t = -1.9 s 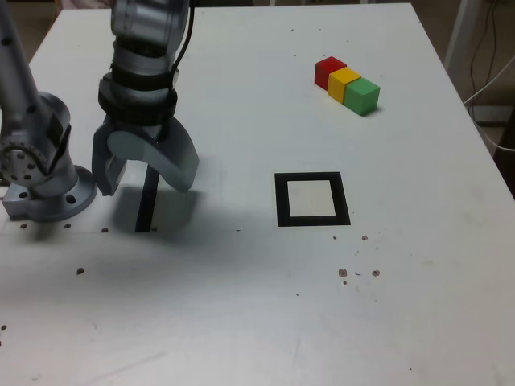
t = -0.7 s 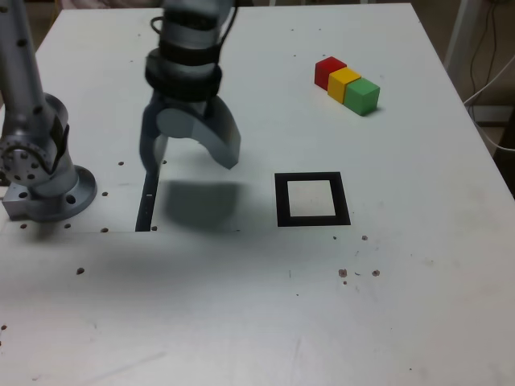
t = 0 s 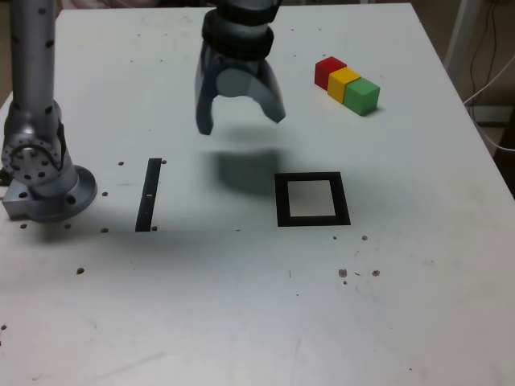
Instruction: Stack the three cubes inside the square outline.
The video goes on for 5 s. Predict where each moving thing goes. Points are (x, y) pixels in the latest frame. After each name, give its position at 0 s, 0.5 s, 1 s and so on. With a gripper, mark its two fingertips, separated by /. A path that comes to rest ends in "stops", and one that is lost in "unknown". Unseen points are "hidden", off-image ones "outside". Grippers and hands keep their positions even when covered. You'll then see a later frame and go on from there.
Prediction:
red cube: (331, 74) (331, 74) (331, 74) (331, 74) (331, 74) (331, 74) (331, 74) (328, 75) (325, 76) (318, 83) (307, 98)
gripper: (272, 136)/(208, 124) (306, 109)/(247, 102) (334, 89)/(280, 85) (340, 68)/(289, 69) (351, 62)/(303, 65) (352, 73)/(307, 76) (338, 80)/(310, 82) (331, 77)/(313, 79) (332, 76)/(313, 77) (326, 64)/(306, 65) (313, 69)/(290, 68)

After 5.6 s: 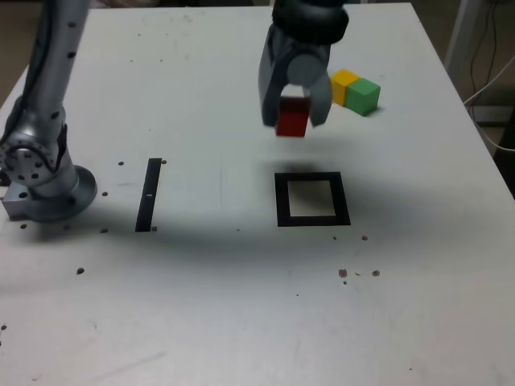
red cube: (293, 117) (299, 147) (307, 169) (308, 180) (305, 190) stops
gripper: (305, 125)/(278, 121) (312, 167)/(283, 164) (322, 176)/(294, 174) (324, 186)/(296, 184) (354, 192)/(287, 185) (354, 187)/(285, 181) (358, 135)/(290, 132) (358, 107)/(296, 108) (351, 82)/(298, 87) (356, 67)/(310, 74) (358, 90)/(316, 95)

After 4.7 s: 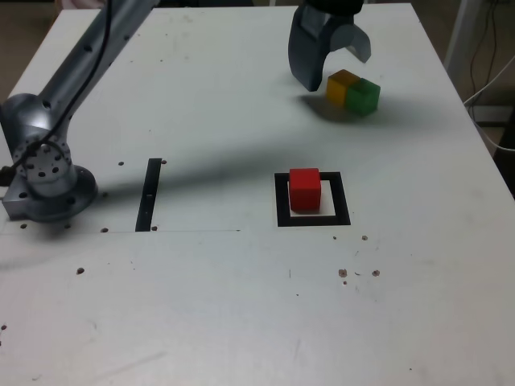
yellow cube: (343, 88) (340, 89) (337, 90) (331, 84) (324, 77) (315, 81) (305, 109) (303, 135) (304, 158) (304, 165) (306, 168)
gripper: (356, 75)/(311, 81) (355, 93)/(317, 98) (335, 96)/(319, 98) (334, 96)/(318, 98) (331, 81)/(313, 83) (322, 92)/(300, 91) (314, 119)/(288, 117) (311, 151)/(284, 148) (316, 171)/(289, 167) (346, 179)/(289, 172) (351, 182)/(281, 172)

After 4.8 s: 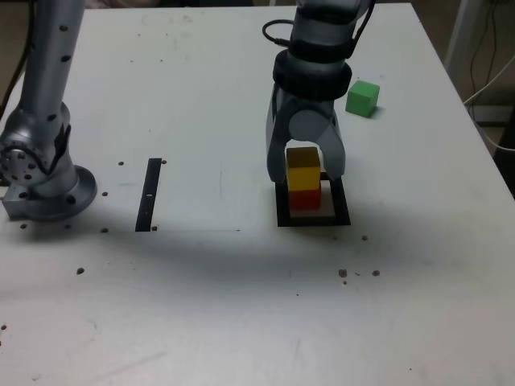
gripper: (352, 181)/(282, 172) (362, 161)/(291, 154) (361, 115)/(292, 113) (369, 93)/(307, 96) (378, 82)/(327, 91) (381, 70)/(336, 84) (381, 86)/(342, 99) (382, 100)/(346, 112) (370, 105)/(346, 113) (359, 105)/(346, 110) (361, 107)/(347, 112)

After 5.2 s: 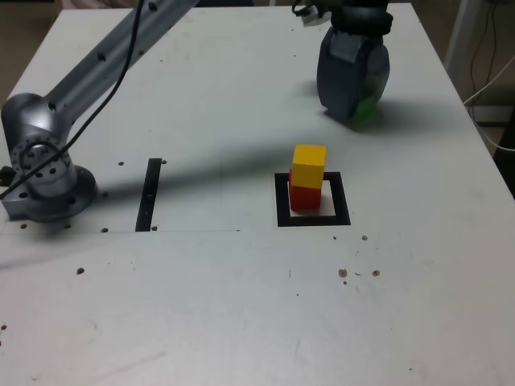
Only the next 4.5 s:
green cube: (359, 104) (340, 88) (320, 99) (300, 109) (302, 131) (306, 138) (305, 143) stops
gripper: (361, 108)/(347, 112) (346, 96)/(326, 98) (320, 95)/(295, 94) (311, 113)/(284, 110) (319, 147)/(292, 143) (358, 152)/(286, 142) (360, 154)/(286, 145) (355, 128)/(278, 123) (293, 115)/(217, 110) (222, 140)/(147, 132)

